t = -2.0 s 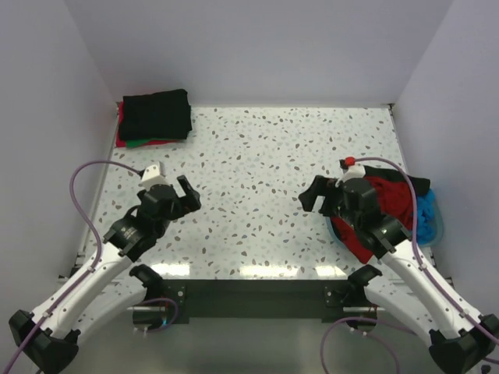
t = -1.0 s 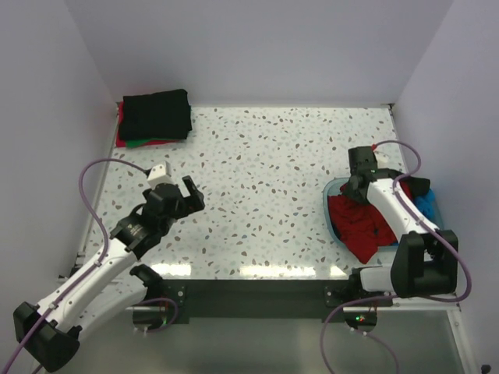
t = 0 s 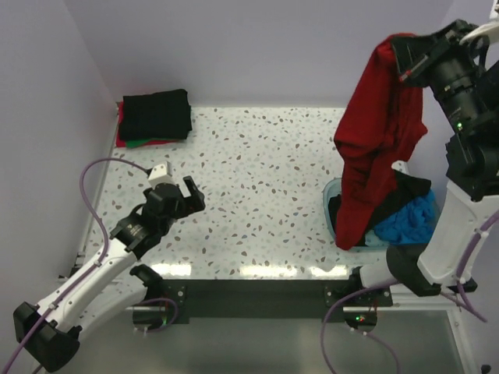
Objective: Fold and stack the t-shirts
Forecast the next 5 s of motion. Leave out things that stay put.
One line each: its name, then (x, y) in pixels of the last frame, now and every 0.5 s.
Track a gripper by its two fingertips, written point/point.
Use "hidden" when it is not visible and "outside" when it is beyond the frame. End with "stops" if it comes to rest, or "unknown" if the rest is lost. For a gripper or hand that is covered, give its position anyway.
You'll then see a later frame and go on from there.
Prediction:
dark red t-shirt: (377, 136) (254, 152) (244, 170) (260, 181) (263, 183) (263, 183) (259, 171) (245, 163) (221, 184) (232, 193) (243, 203)
robot's left gripper: (176, 202)/(202, 194) (171, 206)/(197, 196) (162, 213)/(188, 200) (167, 216)/(191, 202) (183, 215)/(203, 202) (202, 197)/(202, 197) (183, 164)/(183, 163) (126, 94)/(126, 94) (79, 101)/(79, 101) (161, 136)/(185, 123) (156, 145)/(180, 131)
robot's right gripper: (394, 38)/(394, 38) (220, 82)/(220, 82) (278, 123)/(278, 123) (303, 155)/(328, 160) (280, 215)/(306, 212) (277, 231)/(290, 229) (300, 188)/(300, 188) (336, 114)/(336, 114) (331, 129)/(331, 129) (277, 104)/(296, 98) (279, 151)/(305, 145)

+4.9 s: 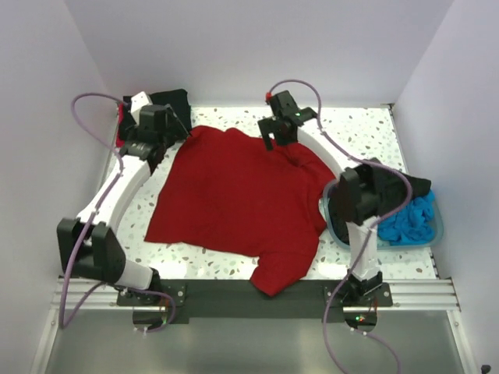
dark red t-shirt: (243, 203) (243, 203) (238, 202) (234, 204) (233, 205) (232, 206) (232, 205) (234, 203) (234, 203) (236, 199) (240, 187)
robot's left gripper: (155, 143)/(179, 129) (172, 184)/(195, 173) (165, 195)/(187, 183) (153, 202)/(175, 188) (152, 206)/(174, 192) (152, 206)/(174, 192) (152, 206)/(174, 193) (152, 207)/(174, 193) (155, 206)/(177, 192) (156, 205)/(178, 191) (161, 194)/(182, 181)
robot's right gripper: (272, 146)/(296, 138) (281, 172)/(306, 168) (271, 150)/(295, 148) (290, 132)/(312, 132) (265, 147)/(287, 138) (278, 161)/(284, 158) (288, 142)/(288, 142) (301, 113)/(322, 106) (288, 156)/(314, 154) (291, 173)/(314, 176) (293, 144)/(315, 147)

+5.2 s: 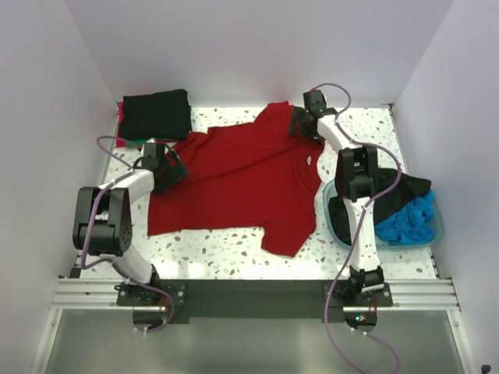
dark red t-shirt: (243, 178) (243, 178) (243, 178) (243, 178) (243, 178) (243, 178) (249, 187) (252, 195) (251, 192) (249, 184) (249, 169)
robot's left gripper: (165, 187)/(186, 174) (144, 196)/(165, 177) (144, 244)/(161, 223) (150, 230)/(151, 230) (150, 229)/(150, 228) (152, 228)/(152, 228) (154, 228)/(154, 228) (157, 236)/(157, 236) (156, 232)/(156, 231) (159, 214)/(159, 214) (146, 181)/(146, 181)
robot's right gripper: (293, 134)/(315, 138) (289, 131)/(314, 131) (288, 178)/(315, 178) (290, 213)/(318, 212) (295, 259)/(313, 258) (293, 244)/(300, 245) (315, 258)/(315, 258) (324, 274)/(324, 274) (314, 241)/(314, 241) (305, 202)/(305, 202) (308, 177)/(308, 177)

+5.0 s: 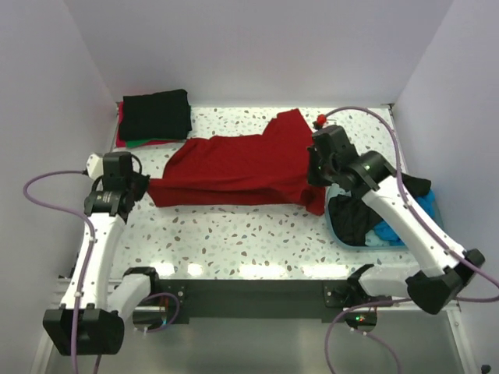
dark red t-shirt: (249, 168) (230, 147) (222, 198) (228, 213) (241, 203) (239, 201) (219, 175) (206, 193) (214, 216) (229, 217) (224, 213)
robot's left gripper: (145, 181)/(145, 181) (86, 122)/(86, 122) outside (103, 118)/(103, 118) (149, 153)/(149, 152) (141, 145)/(141, 144) (42, 130)/(42, 130) outside (113, 137)/(113, 137) (147, 155)/(147, 155) (145, 157)/(145, 157)
robot's right gripper: (309, 176)/(309, 176) (342, 125)/(342, 125) (405, 136)/(405, 136) (296, 85)/(296, 85) (279, 107)/(279, 107) (286, 113)/(286, 113) (362, 106)/(362, 106) (408, 129)/(408, 129) (309, 123)/(309, 123) (276, 136)/(276, 136) (283, 140)/(283, 140)

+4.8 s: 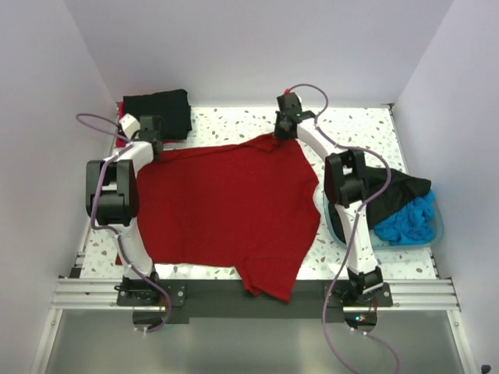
dark red t-shirt: (225, 212) (223, 216) (223, 218) (223, 220) (223, 220) (224, 220) (230, 204) (232, 191) stops
robot's left gripper: (147, 153)/(147, 153) (140, 159)/(140, 159) (139, 172)/(139, 172) (135, 185)/(135, 184) (118, 192)/(137, 173) (143, 179)/(162, 163) (149, 161)/(168, 147) (152, 156)/(169, 140) (134, 158)/(153, 140) (123, 239)/(138, 216) (126, 235)/(138, 217)
robot's right gripper: (279, 137)/(279, 137) (290, 152)/(290, 152) (286, 179)/(286, 179) (289, 193)/(289, 193) (275, 199)/(301, 198) (268, 177)/(291, 178) (267, 155)/(289, 157) (269, 139)/(290, 141) (274, 137)/(297, 136) (268, 201)/(293, 195) (269, 224)/(294, 218)

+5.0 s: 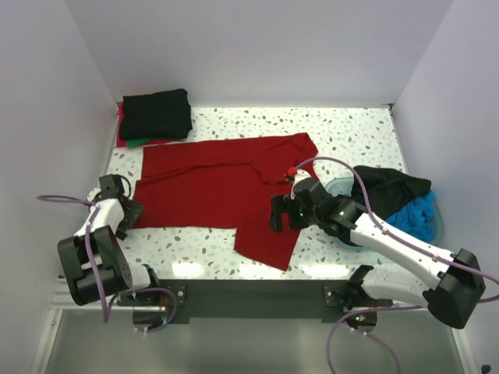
dark red t-shirt: (232, 191) (232, 191) (232, 191) (232, 191) (234, 199) (234, 202) (232, 197) (230, 191) (230, 186) (230, 182) (230, 180)
robot's left gripper: (126, 235)/(137, 217) (129, 218)/(129, 218) (132, 223)/(132, 222) (132, 223)/(133, 223) (134, 234)/(134, 234) (131, 234)/(131, 234) (130, 221)/(130, 221) (132, 208)/(132, 207) (134, 198)/(134, 198) (131, 191)/(131, 191) (127, 196)/(138, 173)
robot's right gripper: (269, 225)/(294, 218) (268, 260)/(291, 247) (273, 272)/(292, 259) (274, 267)/(280, 263) (288, 273)/(288, 273) (295, 269)/(295, 269) (291, 229)/(291, 229) (292, 198)/(292, 198) (288, 177)/(288, 177) (293, 162)/(293, 162) (278, 155)/(287, 153)

